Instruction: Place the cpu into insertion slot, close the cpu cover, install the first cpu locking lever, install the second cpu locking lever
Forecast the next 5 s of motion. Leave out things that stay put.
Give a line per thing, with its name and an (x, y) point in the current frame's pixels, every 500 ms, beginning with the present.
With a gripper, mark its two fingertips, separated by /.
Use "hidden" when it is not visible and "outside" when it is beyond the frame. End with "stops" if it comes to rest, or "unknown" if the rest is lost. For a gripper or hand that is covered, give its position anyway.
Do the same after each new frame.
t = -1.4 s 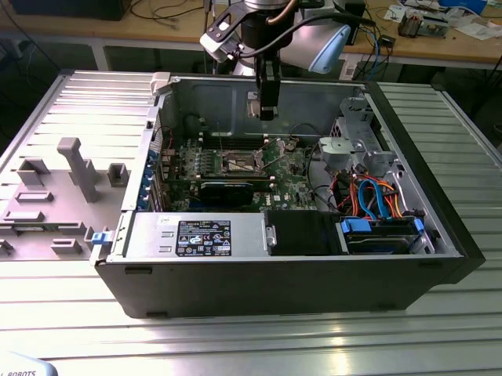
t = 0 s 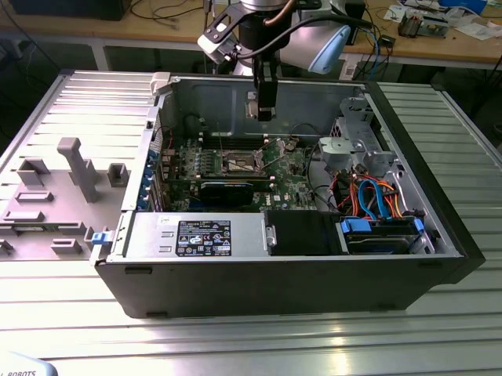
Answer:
silver CPU chip: (260, 107) (260, 107) (260, 108) (260, 108) (260, 109) (259, 111) (259, 113) (259, 114) stops

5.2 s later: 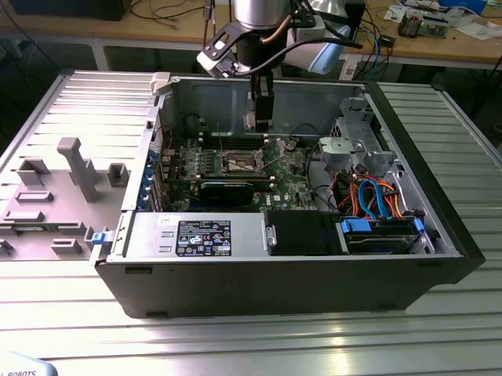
silver CPU chip: (258, 117) (257, 122) (257, 127) (256, 132) (256, 135) (256, 136) (256, 136) (256, 137) (255, 138) (255, 140) (254, 144)
gripper: (261, 129)/(260, 114) (261, 134)/(259, 119) (260, 140)/(259, 125) (260, 144)/(258, 129) (259, 147)/(258, 131) (259, 147)/(258, 132) (259, 147)/(258, 132) (259, 147)/(258, 132) (259, 147)/(257, 132) (259, 149)/(257, 134) (258, 153)/(256, 138)

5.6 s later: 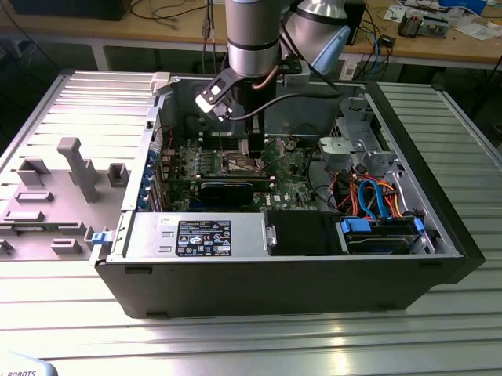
silver CPU chip: (251, 146) (248, 147) (246, 148) (246, 148) (246, 148) (246, 148) (246, 150) (244, 153) (243, 156) (241, 158) (240, 160)
gripper: (254, 157)/(253, 141) (250, 157)/(249, 142) (250, 157)/(249, 142) (250, 157)/(249, 142) (250, 157)/(249, 142) (250, 158)/(249, 142) (249, 160)/(248, 145) (248, 162)/(247, 147) (245, 165)/(244, 150) (243, 169)/(243, 154) (243, 171)/(242, 156)

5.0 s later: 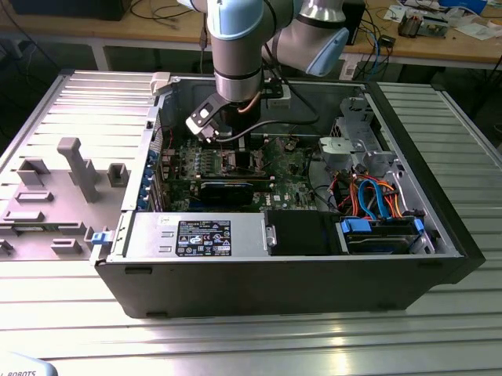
gripper: (243, 171)/(242, 156) (243, 172)/(243, 157) (243, 172)/(243, 157) (243, 172)/(243, 157) (243, 173)/(242, 154) (243, 173)/(242, 154) (243, 170)/(243, 151) (243, 166)/(243, 150) (243, 161)/(243, 151) (242, 157)/(242, 153) (242, 155)/(242, 155)

